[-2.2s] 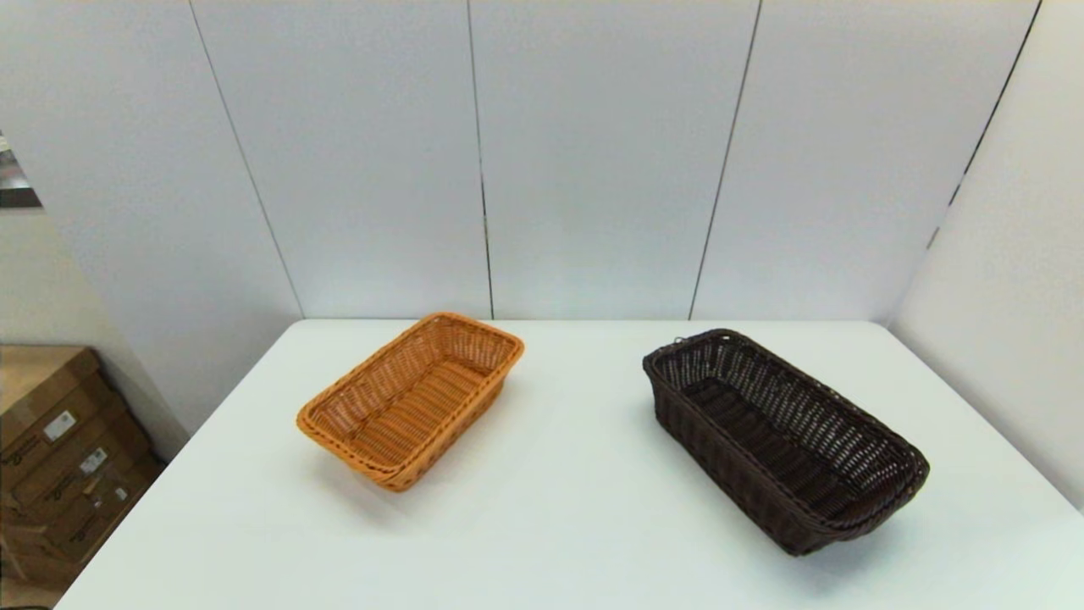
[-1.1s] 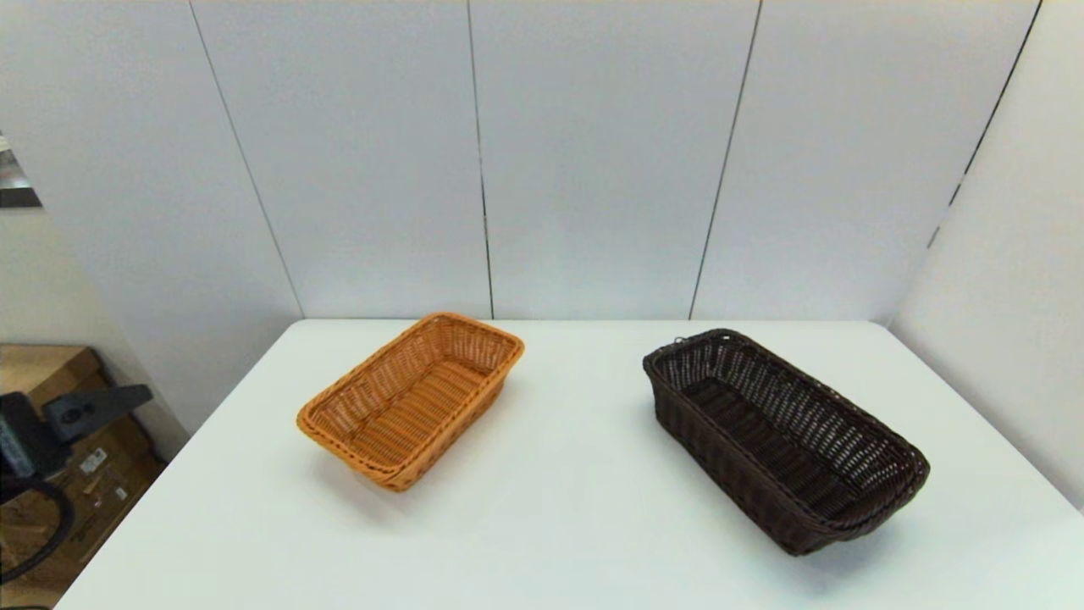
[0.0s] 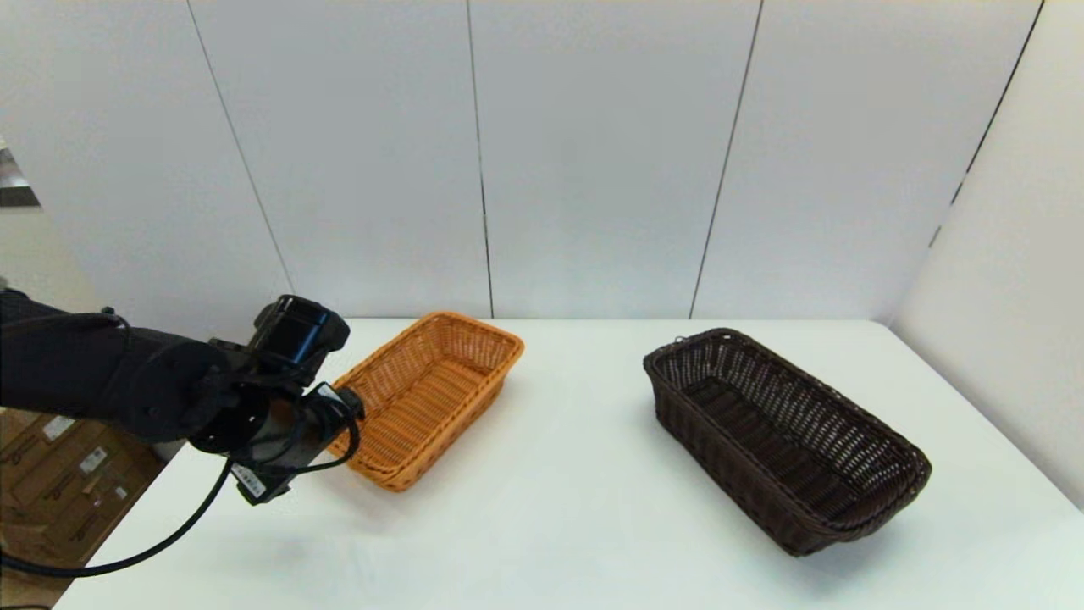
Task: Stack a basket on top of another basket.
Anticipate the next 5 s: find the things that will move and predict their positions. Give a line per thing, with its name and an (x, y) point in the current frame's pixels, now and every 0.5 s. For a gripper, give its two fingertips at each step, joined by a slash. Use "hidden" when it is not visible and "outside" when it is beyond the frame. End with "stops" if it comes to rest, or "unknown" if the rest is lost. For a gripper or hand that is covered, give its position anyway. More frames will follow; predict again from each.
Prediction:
orange wicker basket: (412, 400) (412, 400) (412, 400) (412, 400) (410, 401) (409, 403) (417, 394) (441, 377) (472, 389) (500, 444) (511, 483)
robot's left gripper: (286, 478)/(354, 414) (300, 495)/(364, 431) (304, 496)/(365, 432) (313, 499)/(371, 434) (326, 486)/(360, 448) (341, 468)/(348, 460) (349, 445)/(356, 437) (356, 415)/(362, 406) (373, 434)/(382, 426) (385, 472)/(395, 466) (385, 489)/(395, 486)

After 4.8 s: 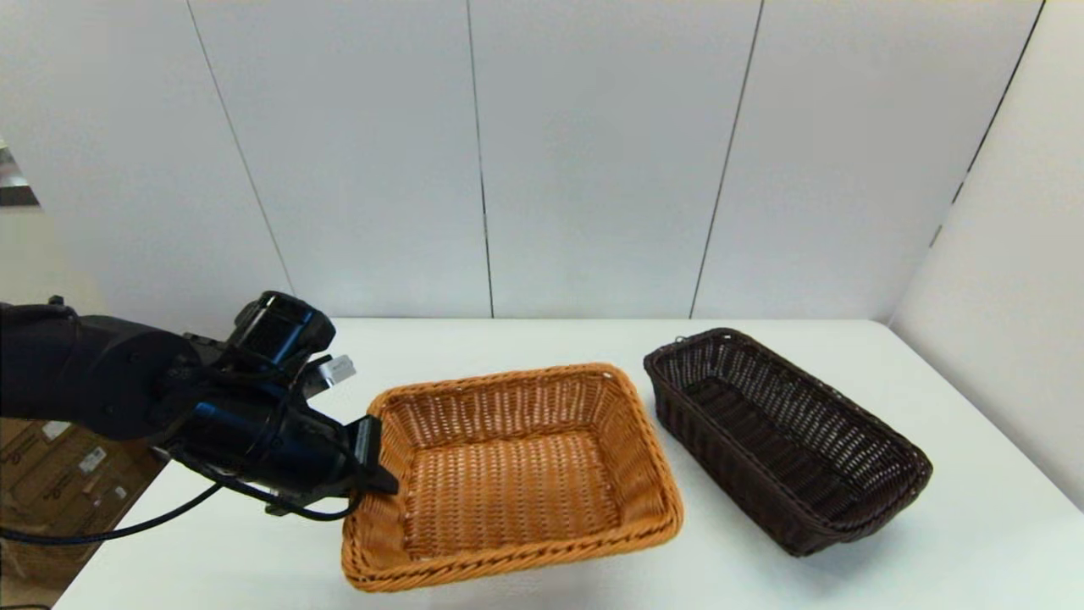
orange wicker basket: (510, 480) (513, 489) (519, 487) (521, 486) (524, 489) (527, 493) stops
robot's left gripper: (385, 487)/(394, 483) (391, 486)/(401, 484) (400, 484)/(409, 482) (404, 484)/(413, 482) (404, 485)/(414, 482) (400, 489)/(418, 483) (382, 492)/(433, 476) (359, 468)/(424, 447) (288, 435)/(367, 409) (112, 466)/(222, 437) outside

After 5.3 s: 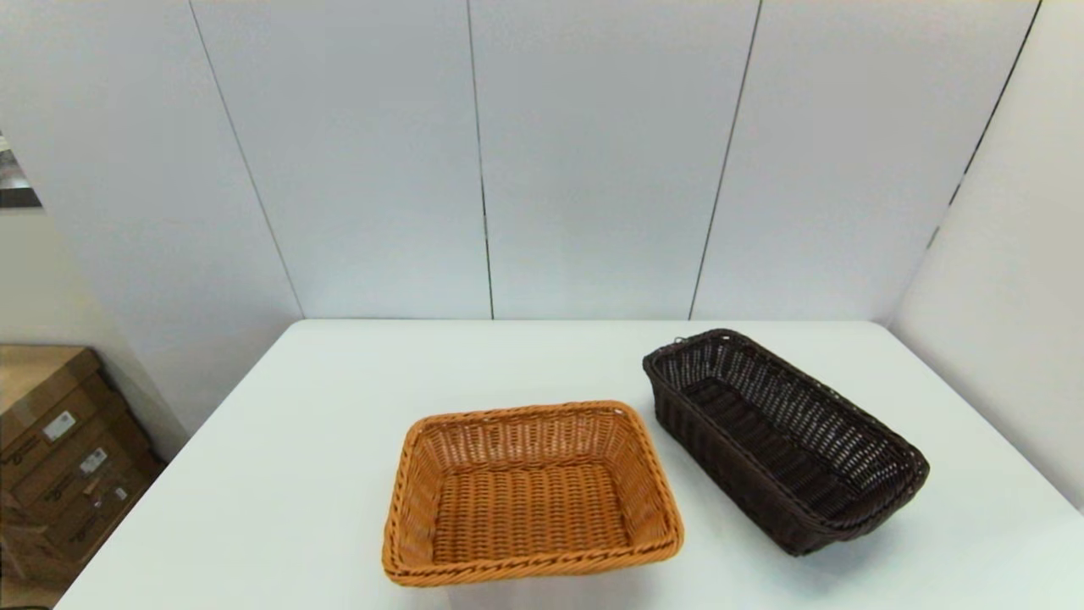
robot's right gripper: outside outside outside outside outside outside outside (1009, 474)/outside (842, 442)/(957, 491) (833, 442)/(935, 509) (840, 459)/(937, 528)

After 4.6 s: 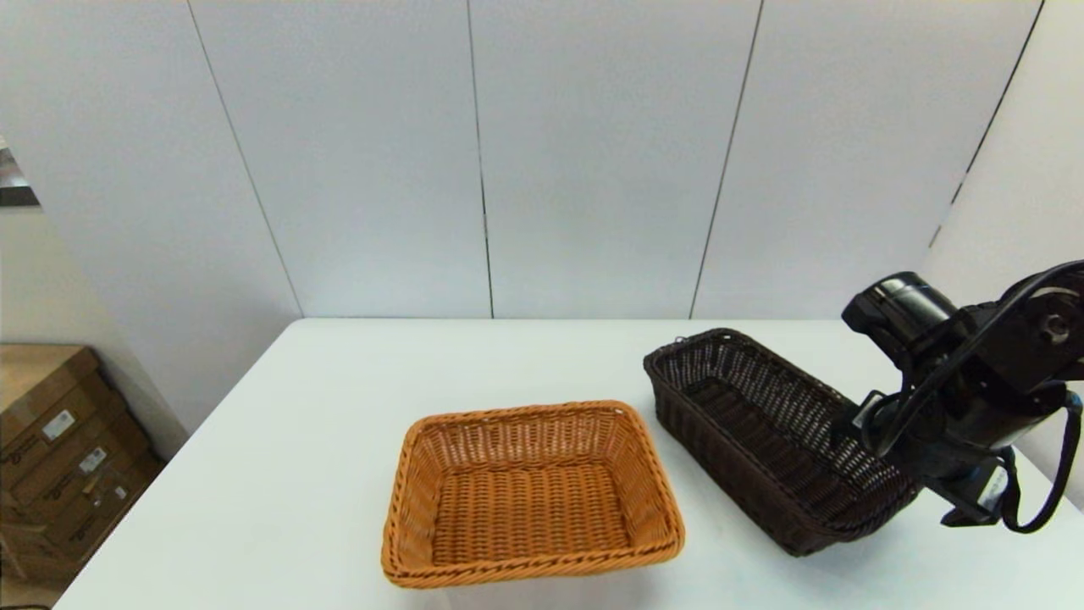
dark brown wicker basket: (783, 439) (783, 439) (783, 439) (782, 438) (777, 433) (778, 429) (791, 415) (808, 365) (792, 334) (713, 404) (635, 410)
robot's right gripper: (834, 444)/(934, 511) (839, 464)/(936, 532) (819, 478)/(906, 548) (824, 490)/(887, 544) (849, 508)/(860, 518) (848, 491)/(858, 502) (857, 464)/(866, 475) (888, 424)/(895, 437) (897, 403)/(905, 416) (849, 442)/(859, 451) (768, 432)/(778, 438)

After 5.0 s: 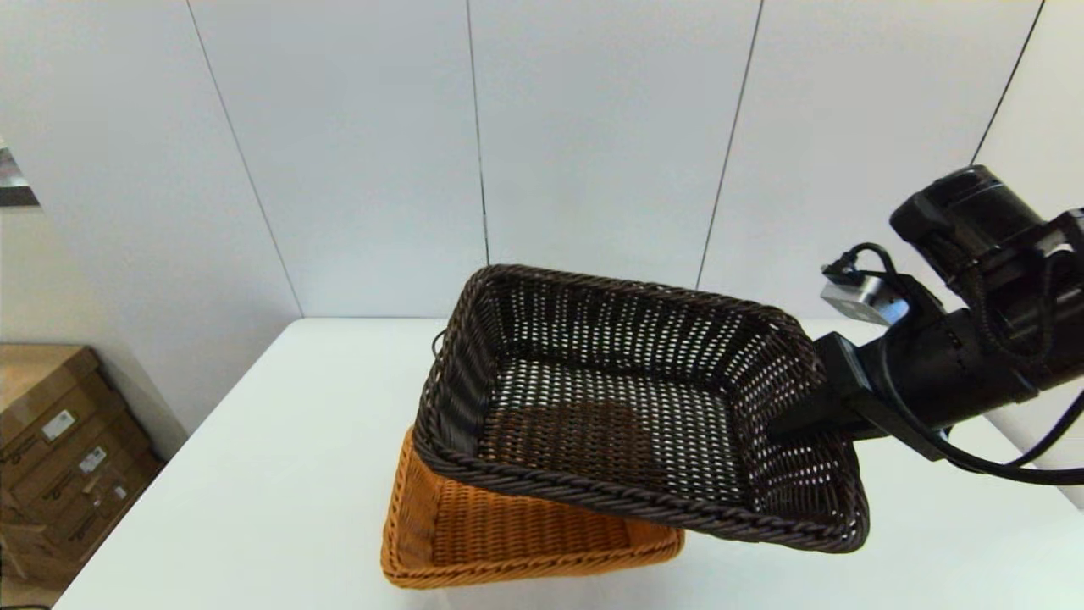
dark brown wicker basket: (635, 410) (568, 431) (552, 441) (527, 450) (513, 457) (507, 457) (508, 460) (515, 463) stops
robot's right gripper: (768, 432)/(778, 438) (697, 432)/(707, 436) (676, 436)/(686, 438) (650, 437)/(660, 440) (632, 442)/(641, 444) (624, 446)/(633, 448) (626, 447)/(635, 449) (630, 444)/(640, 446) (625, 461)/(635, 463) (613, 460)/(647, 467) (602, 425)/(661, 438)

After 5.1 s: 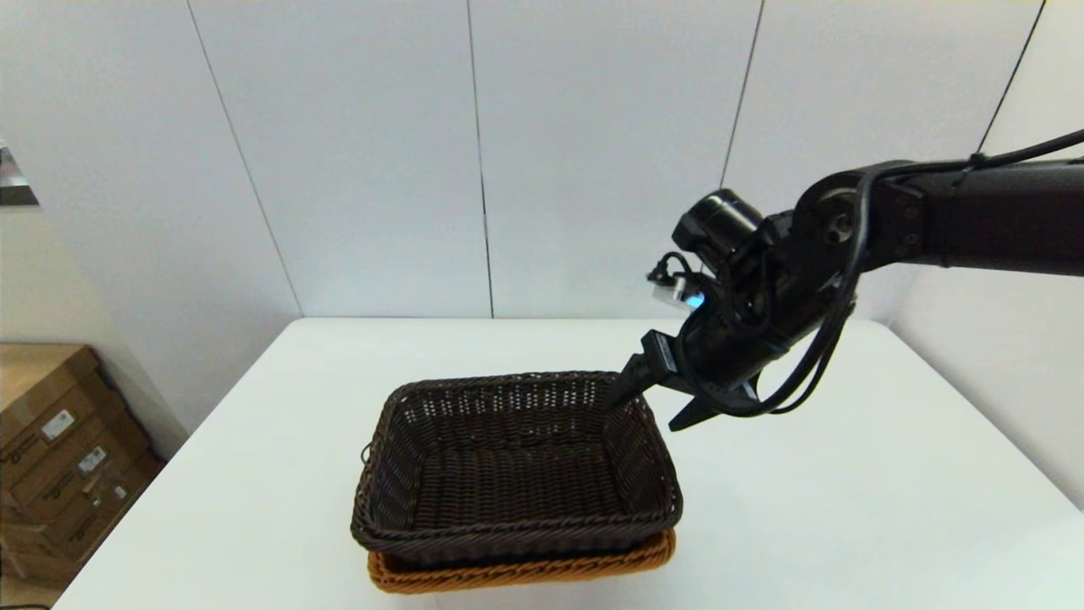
robot's right gripper: (604, 410)/(666, 426) (659, 359)/(736, 378) (843, 387)/(939, 409) outside outside outside outside outside outside stops

